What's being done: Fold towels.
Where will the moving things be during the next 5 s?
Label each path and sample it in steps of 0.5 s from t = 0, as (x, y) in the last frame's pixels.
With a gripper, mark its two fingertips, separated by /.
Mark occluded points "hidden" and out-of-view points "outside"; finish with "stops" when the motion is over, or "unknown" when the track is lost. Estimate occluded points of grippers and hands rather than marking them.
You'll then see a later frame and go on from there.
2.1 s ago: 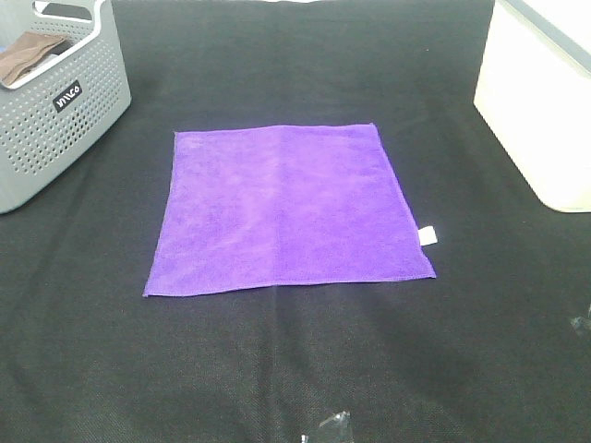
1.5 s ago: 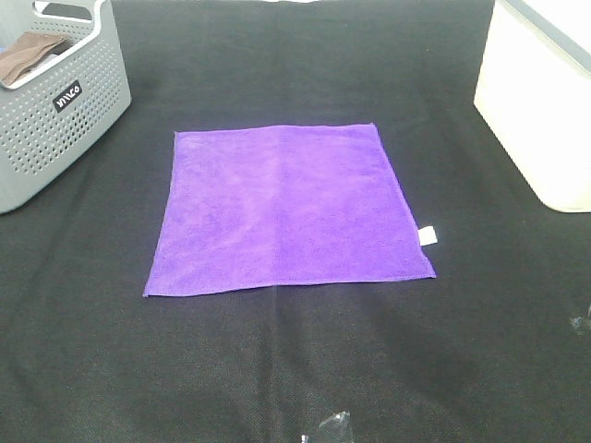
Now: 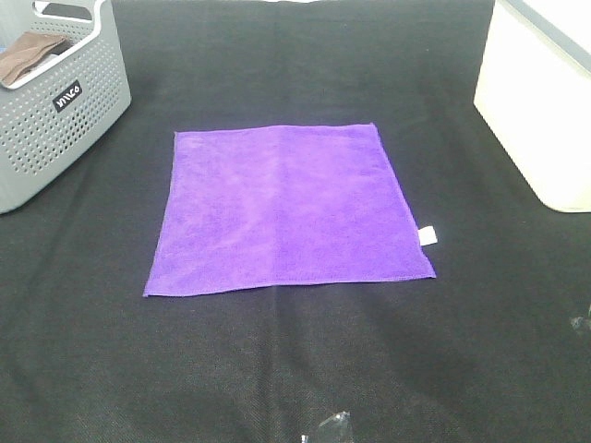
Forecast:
left gripper: outside outside outside outside outside (101, 167)/(45, 200) (130, 195)/(77, 229) (159, 222)/(109, 257) (172, 233)/(122, 267) (206, 246)/(151, 272) (222, 263)/(179, 275)
right gripper: outside outside outside outside outside (443, 150)/(500, 188) (432, 180)/(485, 217) (420, 210)/(469, 245) (412, 218)/(459, 252) (378, 227)/(425, 247) (360, 244)/(396, 249)

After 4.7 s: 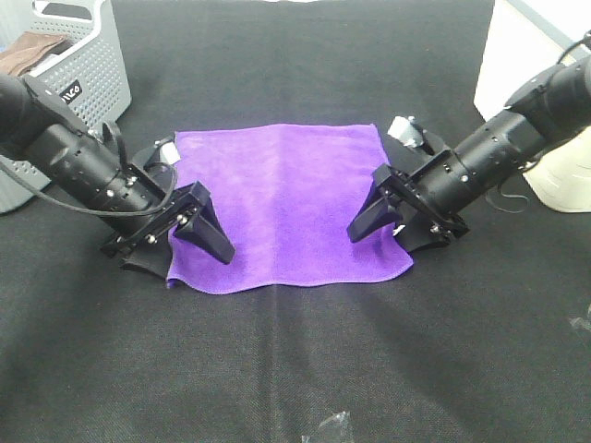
purple towel: (284, 209) (284, 209) (281, 209) (275, 217) (269, 229) (269, 215) (269, 199) (270, 197) stops
left gripper: (230, 257)/(173, 275) (214, 269)/(184, 274) (195, 277)/(182, 277) (164, 289)/(154, 290) (141, 290)/(130, 292) (154, 234)/(144, 237) (180, 168)/(172, 171) (182, 173)/(174, 175) (184, 177)/(176, 180) (185, 177)/(177, 180) (192, 177)/(167, 180)
right gripper: (352, 235)/(400, 245) (367, 251)/(392, 253) (377, 256)/(388, 253) (385, 253)/(396, 252) (396, 253)/(408, 253) (390, 210)/(401, 211) (375, 149)/(385, 150) (371, 154)/(382, 155) (368, 160)/(379, 161) (366, 162)/(378, 164) (362, 165)/(388, 172)

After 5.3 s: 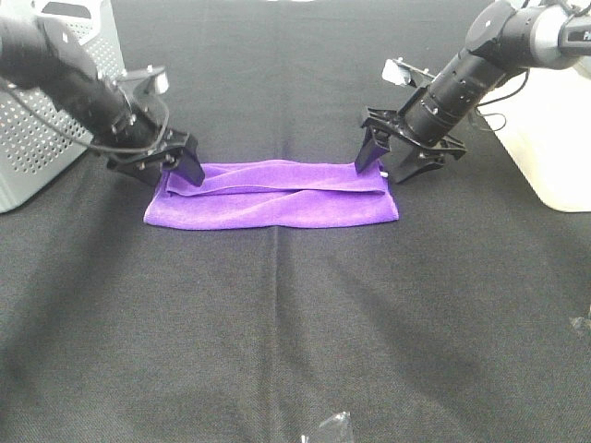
purple towel: (272, 195) (272, 195) (272, 195) (272, 195) (278, 195) (279, 194) (261, 192) (243, 190) (267, 195) (286, 196) (292, 199)
left gripper: (199, 179)/(158, 183) (178, 169)/(132, 179) (170, 180)/(125, 194) (190, 183)/(144, 197) (213, 190)/(177, 197) (209, 194)/(196, 193) (205, 167)/(192, 168) (201, 139)/(189, 142) (262, 168)/(253, 171) (328, 170)/(298, 172) (359, 126)/(307, 126)
right gripper: (358, 168)/(396, 180) (369, 140)/(414, 150) (373, 138)/(417, 150) (373, 137)/(418, 149) (373, 137)/(418, 150) (374, 131)/(420, 144) (379, 113)/(425, 126) (383, 95)/(430, 108) (391, 57)/(439, 71) (394, 42)/(443, 55) (399, 11)/(450, 28)

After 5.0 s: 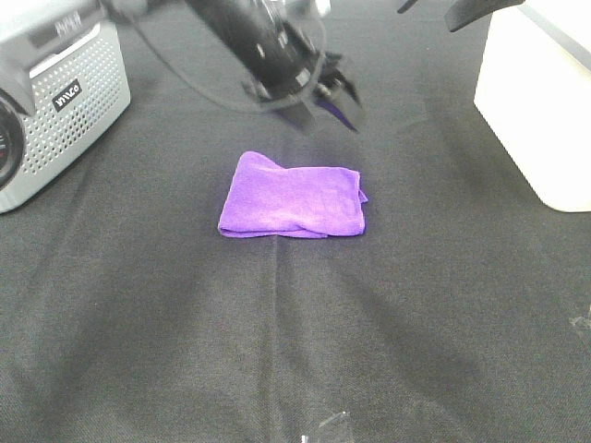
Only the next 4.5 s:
left gripper: (359, 126)/(307, 126) (228, 67)/(168, 56) outside outside outside outside outside outside outside outside
right gripper: (399, 11)/(450, 28) (444, 16)/(503, 19) outside outside outside outside outside outside outside outside

